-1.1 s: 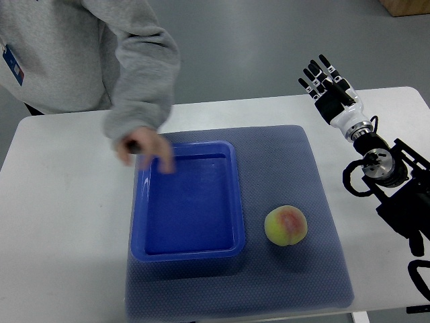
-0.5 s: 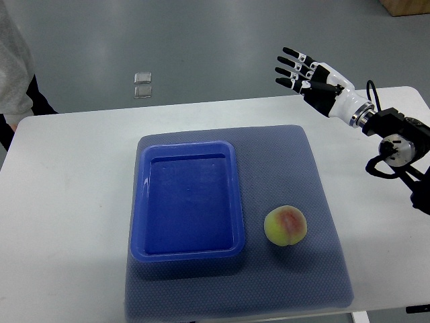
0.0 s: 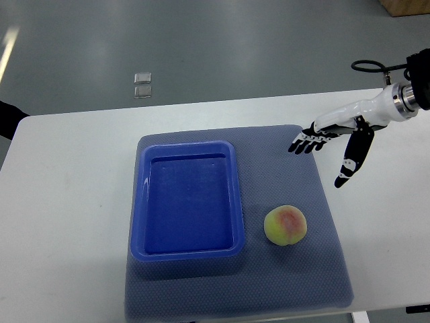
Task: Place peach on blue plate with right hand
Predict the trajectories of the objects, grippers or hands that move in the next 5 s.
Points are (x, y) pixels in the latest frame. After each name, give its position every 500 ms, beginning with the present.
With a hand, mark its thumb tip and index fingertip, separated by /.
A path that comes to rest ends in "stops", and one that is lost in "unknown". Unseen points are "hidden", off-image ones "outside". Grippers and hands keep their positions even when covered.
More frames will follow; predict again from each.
yellow-red peach: (286, 225) (286, 225) (286, 225) (286, 225) (288, 210) (291, 183) (295, 157) (302, 113) (197, 153) (191, 186) (195, 185)
black and white robot hand (right): (337, 186)/(290, 150) (327, 202)/(285, 167) (316, 217)/(279, 181) (307, 230)/(274, 192) (304, 220)/(272, 185) (305, 195)/(273, 163) (306, 170)/(273, 142) (311, 128)/(277, 100) (202, 165)/(179, 141) (194, 197)/(174, 173) (209, 127)/(196, 91)

